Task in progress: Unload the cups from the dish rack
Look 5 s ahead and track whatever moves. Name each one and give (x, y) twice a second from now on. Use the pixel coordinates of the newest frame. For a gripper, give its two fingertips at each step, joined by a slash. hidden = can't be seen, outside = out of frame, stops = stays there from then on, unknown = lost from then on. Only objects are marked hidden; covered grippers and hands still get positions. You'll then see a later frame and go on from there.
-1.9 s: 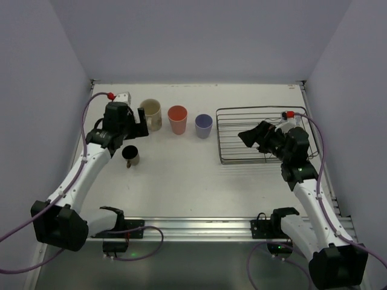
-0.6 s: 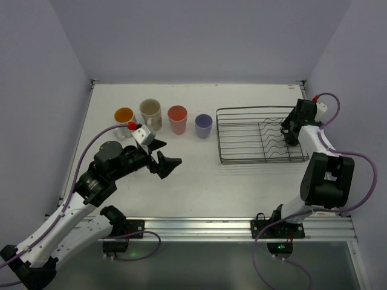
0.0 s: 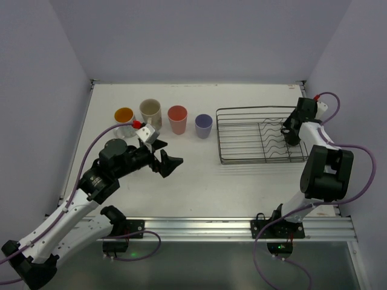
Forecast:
small dark brown mug: (291, 137) (290, 137) (289, 137) (289, 133) (289, 130) (293, 139) (296, 145) (296, 144) (295, 143) stops
robot's left gripper: (168, 144)/(182, 160) (168, 144)/(182, 160) (168, 144)/(182, 159) (169, 145)/(184, 160) (175, 147)/(189, 161) (187, 144)/(199, 155) (181, 142)/(193, 156) (178, 149)/(192, 166) stops
robot's right gripper: (291, 127)/(304, 136) (293, 127)/(303, 134) (290, 127)/(301, 135) (293, 123)/(304, 131) (290, 124)/(300, 132) (292, 123)/(294, 125) (292, 127)/(302, 136) (299, 135)/(312, 146) (292, 132)/(303, 140) (288, 122)/(297, 128) (301, 129)/(304, 131)

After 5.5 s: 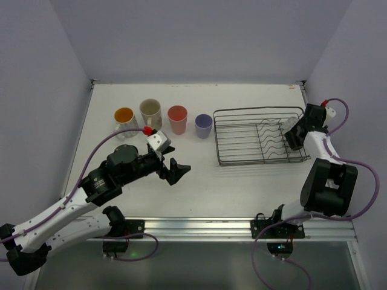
small dark brown mug: (294, 140) (294, 140) (293, 139) (292, 137) (290, 132) (278, 131) (265, 133) (251, 141) (236, 149) (227, 155) (211, 154)
robot's left gripper: (175, 149)/(190, 167) (175, 149)/(190, 167) (175, 149)/(190, 166) (174, 148)/(190, 166) (175, 148)/(190, 166) (177, 150)/(192, 167) (190, 152)/(203, 167) (215, 140)/(226, 152) (228, 149)/(236, 160) (230, 152)/(232, 154) (215, 153)/(216, 154)
robot's right gripper: (299, 132)/(307, 138) (304, 134)/(309, 138) (306, 135)/(308, 137) (306, 133)/(307, 133) (305, 126)/(306, 126) (306, 127)/(306, 128) (265, 129)/(266, 130) (236, 140)/(236, 140) (233, 140)/(233, 140) (231, 142)/(231, 142) (225, 141)/(232, 140)

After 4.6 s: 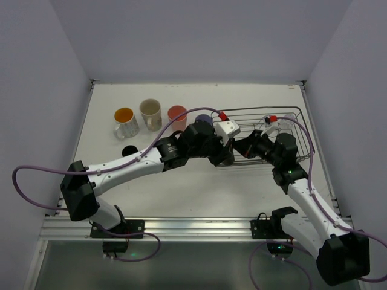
small dark brown mug: (227, 155) (206, 154) hidden hidden (148, 156) stops
clear glass cup: (287, 122) (287, 122) (287, 122) (287, 122) (287, 122) hidden (287, 122) (287, 122) (286, 121) (286, 119) (248, 123)
robot's left gripper: (230, 153)/(231, 154) (209, 152)/(210, 153) (170, 148)/(171, 148) (153, 155)/(154, 155) (151, 152)/(161, 152) (157, 133)/(177, 136) (162, 132)/(180, 145) (169, 142)/(185, 158) (170, 143)/(186, 158) (171, 143)/(186, 157) (183, 144)/(196, 157)
robot's right gripper: (231, 143)/(231, 143) (224, 141)/(231, 140) (226, 140)/(234, 139) (226, 140)/(235, 139) (227, 139)/(237, 138) (243, 132)/(254, 135) (282, 114)/(294, 121) (285, 115)/(299, 121) (284, 118)/(294, 123) (287, 114)/(298, 119) (250, 119)/(259, 122)

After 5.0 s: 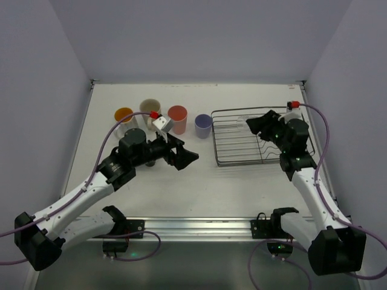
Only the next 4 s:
clear glass cup: (244, 123) (216, 143) (211, 144) (199, 140) hidden hidden (172, 161) stops
robot's left gripper: (184, 143)/(198, 156) (208, 148)/(216, 155) (215, 150)/(216, 150) (198, 144)/(199, 145) (179, 159)/(180, 159) (174, 163)/(178, 165) (170, 150)/(187, 158) (147, 110)/(171, 121) (119, 110)/(145, 118)
robot's right gripper: (248, 120)/(257, 123) (222, 141)/(224, 141) (217, 144)/(217, 144) (217, 149)/(224, 149) (226, 147)/(240, 147) (229, 147)/(244, 146) (233, 145)/(248, 143) (276, 134)/(277, 134) (304, 141)/(325, 140)

